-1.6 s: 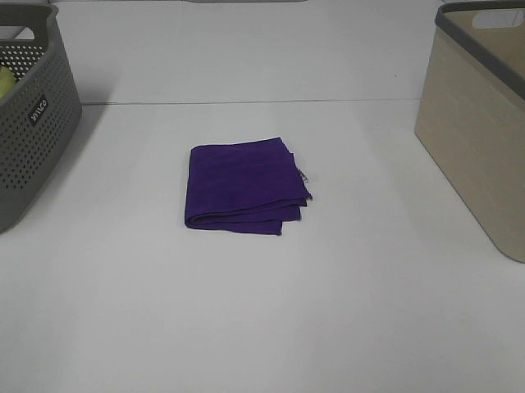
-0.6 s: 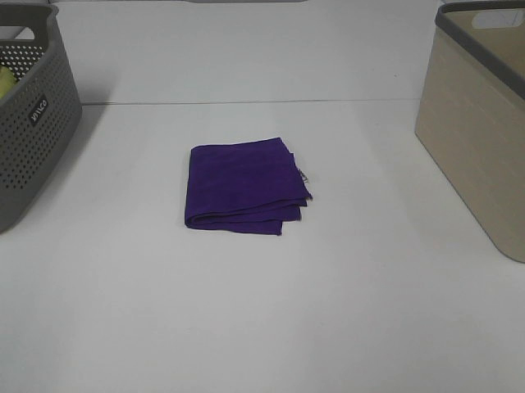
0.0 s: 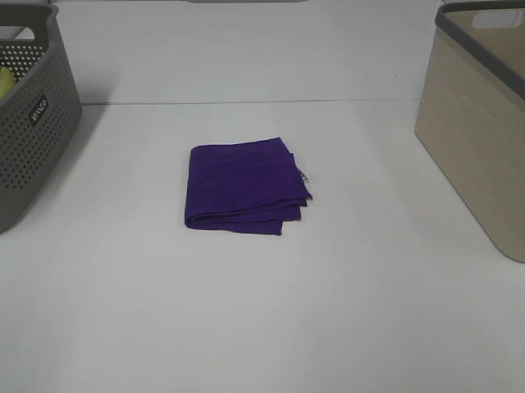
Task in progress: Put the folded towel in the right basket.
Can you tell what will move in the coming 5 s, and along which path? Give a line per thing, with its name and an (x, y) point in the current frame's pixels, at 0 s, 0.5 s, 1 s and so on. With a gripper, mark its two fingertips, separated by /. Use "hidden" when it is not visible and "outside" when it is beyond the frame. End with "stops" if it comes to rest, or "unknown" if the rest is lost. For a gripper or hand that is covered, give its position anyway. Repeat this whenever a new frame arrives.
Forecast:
folded purple towel: (244, 186) (244, 186) (244, 186) (244, 186) (244, 186) (244, 186) (244, 186) (244, 186) (244, 186) (233, 187) (189, 194)
black robot gripper: outside outside outside outside outside outside (405, 97)/(481, 132) (290, 137)/(351, 161) (266, 156)/(321, 177) (255, 170)/(300, 184) (216, 191)/(228, 190)

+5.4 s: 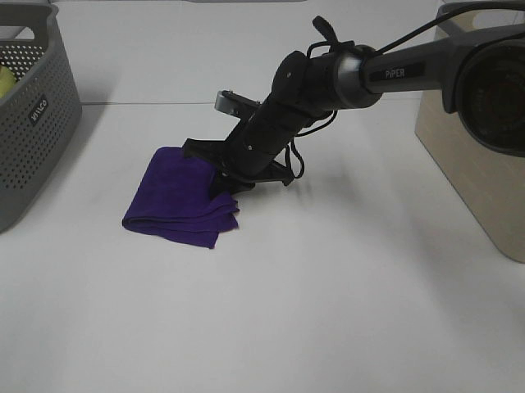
folded purple towel: (184, 196) (231, 110) (420, 4) hidden (519, 60) hidden hidden hidden hidden hidden hidden
black robot gripper: (212, 194)/(221, 193) (227, 86)/(237, 81) outside outside outside outside outside outside outside outside outside

